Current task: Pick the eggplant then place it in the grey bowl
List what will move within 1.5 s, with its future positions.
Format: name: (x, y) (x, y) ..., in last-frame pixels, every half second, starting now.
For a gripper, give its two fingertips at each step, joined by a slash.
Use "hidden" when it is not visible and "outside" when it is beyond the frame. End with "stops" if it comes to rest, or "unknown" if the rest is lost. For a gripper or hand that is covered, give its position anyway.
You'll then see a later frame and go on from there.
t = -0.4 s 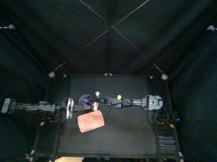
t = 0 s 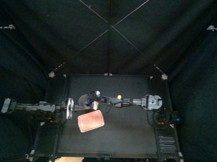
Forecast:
purple eggplant: (89, 101) (85, 103) stops
right gripper: (86, 95)/(86, 105) (99, 94)/(100, 103) (112, 102)/(111, 112) (123, 103)/(123, 113)

